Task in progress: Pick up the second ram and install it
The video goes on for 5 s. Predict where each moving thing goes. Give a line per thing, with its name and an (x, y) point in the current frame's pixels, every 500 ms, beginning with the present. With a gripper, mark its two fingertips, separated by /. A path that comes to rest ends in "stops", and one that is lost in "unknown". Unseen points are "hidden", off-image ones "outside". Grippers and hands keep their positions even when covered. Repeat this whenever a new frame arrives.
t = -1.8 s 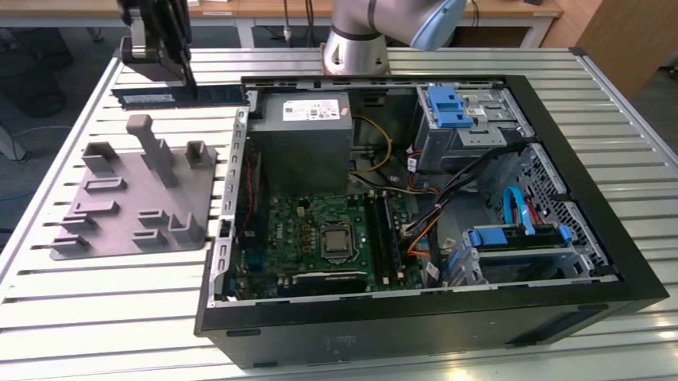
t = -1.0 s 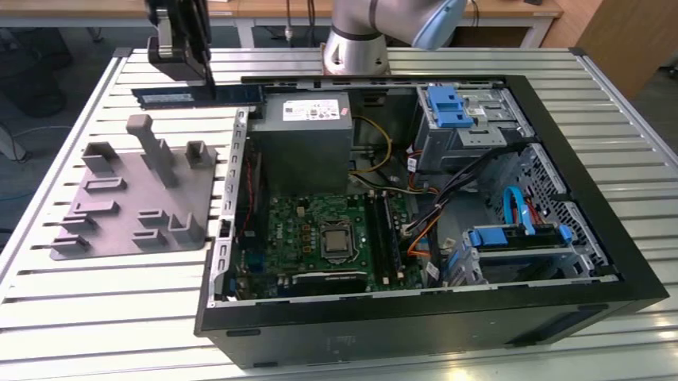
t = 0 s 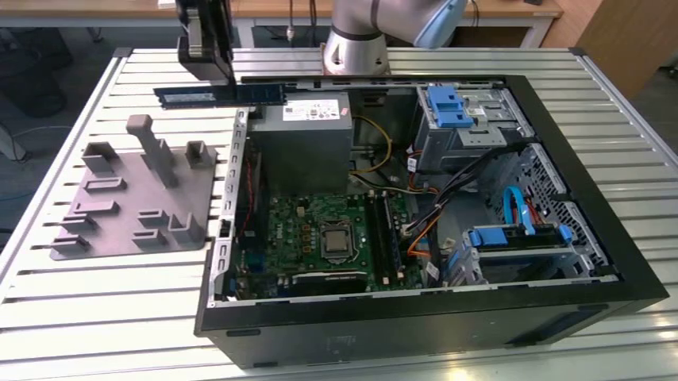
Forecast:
blue RAM stick: (219, 95) (231, 95) (243, 95) (254, 95) (265, 95) (275, 95) (285, 94) (296, 94) (307, 94) (318, 94) (328, 94)
gripper: (228, 99)/(228, 101) (240, 99)/(239, 101) (251, 98)/(251, 101) (262, 98)/(262, 101) (272, 98)/(272, 100) (282, 98)/(282, 100) (292, 98)/(293, 100) (304, 97)/(304, 100) (314, 97)/(314, 100) (324, 97)/(324, 100) (333, 97)/(334, 100)

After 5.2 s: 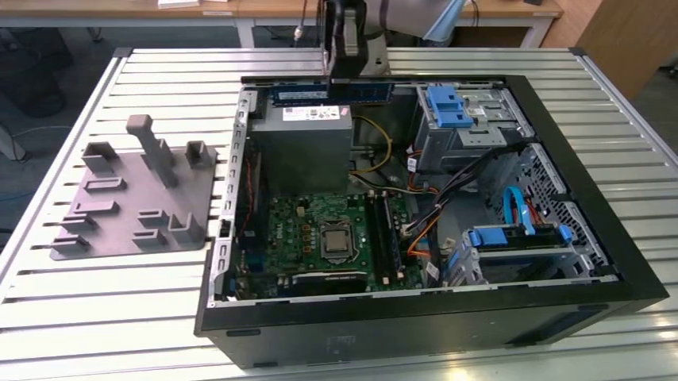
blue RAM stick: (333, 94) (337, 101) (342, 108) (346, 115) (348, 126) (350, 137) (352, 147) (355, 152) (358, 162) (361, 171) (362, 178)
gripper: (337, 97)/(337, 99) (348, 97)/(348, 100) (351, 107)/(351, 110) (352, 119)/(352, 121) (352, 124)/(352, 127) (353, 136)/(353, 139) (356, 149)/(356, 152) (361, 155)/(361, 158) (364, 164)/(364, 167) (368, 176)/(368, 179) (370, 183)/(370, 185)

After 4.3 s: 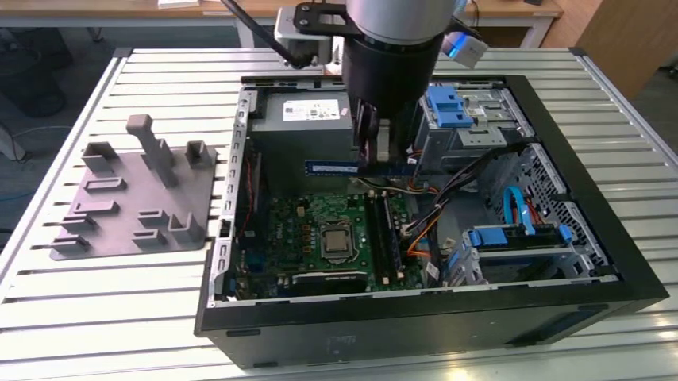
blue RAM stick: (360, 168) (362, 175) (363, 182) (364, 189) stops
gripper: (367, 172)/(367, 175) (369, 180)/(369, 183) (370, 186)/(371, 189) (370, 191)/(370, 194) stops

